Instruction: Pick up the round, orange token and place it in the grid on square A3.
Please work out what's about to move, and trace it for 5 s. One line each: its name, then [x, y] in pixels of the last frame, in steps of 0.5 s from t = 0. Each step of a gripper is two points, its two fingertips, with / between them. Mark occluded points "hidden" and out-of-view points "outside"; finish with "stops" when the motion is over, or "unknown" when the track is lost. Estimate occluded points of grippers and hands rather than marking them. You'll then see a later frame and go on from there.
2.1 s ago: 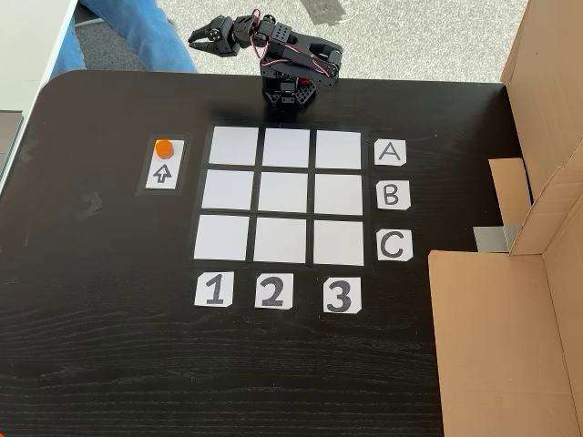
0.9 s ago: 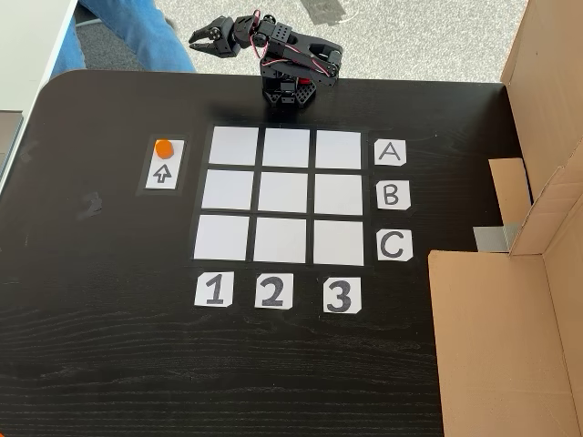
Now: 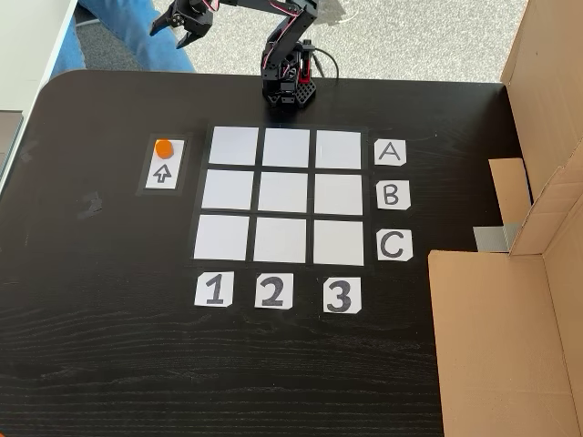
round orange token: [163, 148] [163, 148] [163, 148] [163, 148] [163, 148] [163, 148] [163, 148] [163, 148] [164, 148] [163, 137] [159, 114]
gripper: [175, 48]/[155, 39] [165, 53]/[141, 52] [154, 84]/[132, 89] [158, 116]/[136, 127] [166, 129]/[147, 145] [172, 135]/[153, 152] [173, 139]/[154, 156] [170, 141]/[151, 158] [169, 146]/[162, 152] [165, 143]/[159, 149] [154, 111]/[148, 116]

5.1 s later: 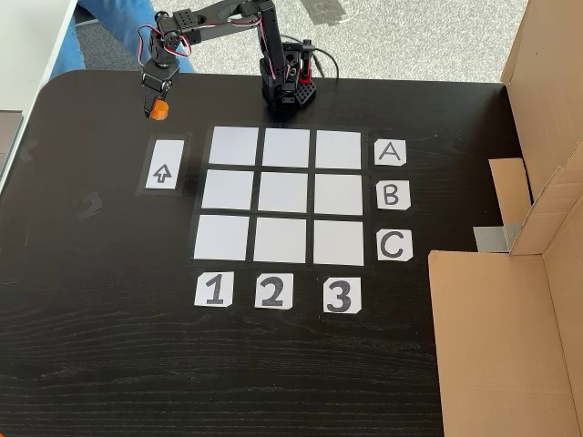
round orange token: [159, 109] [189, 100] [236, 105] [271, 112] [296, 119] [322, 126] [331, 132] [329, 139] stops
gripper: [157, 108]/[152, 114] [182, 99]/[182, 106] [231, 112]/[237, 117] [270, 119]/[280, 122] [302, 125]/[313, 124] [323, 136]/[333, 134] [324, 143]/[334, 141] [321, 148]/[333, 147] [315, 145]/[366, 146] [278, 141]/[325, 142] [207, 96]/[207, 85]

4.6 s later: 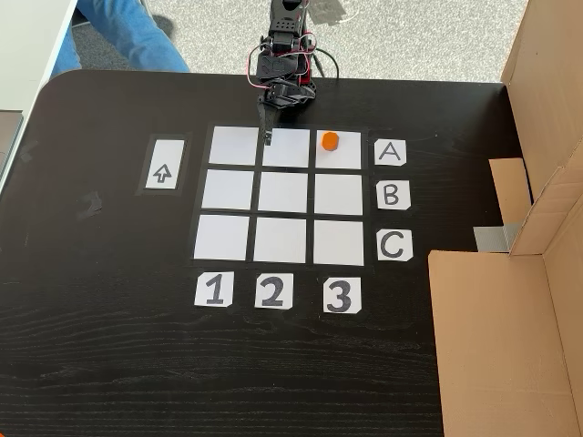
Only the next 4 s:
gripper: [270, 137]/[307, 131] [188, 73]/[187, 68] [179, 47]/[179, 47] [191, 47]/[191, 47] stops

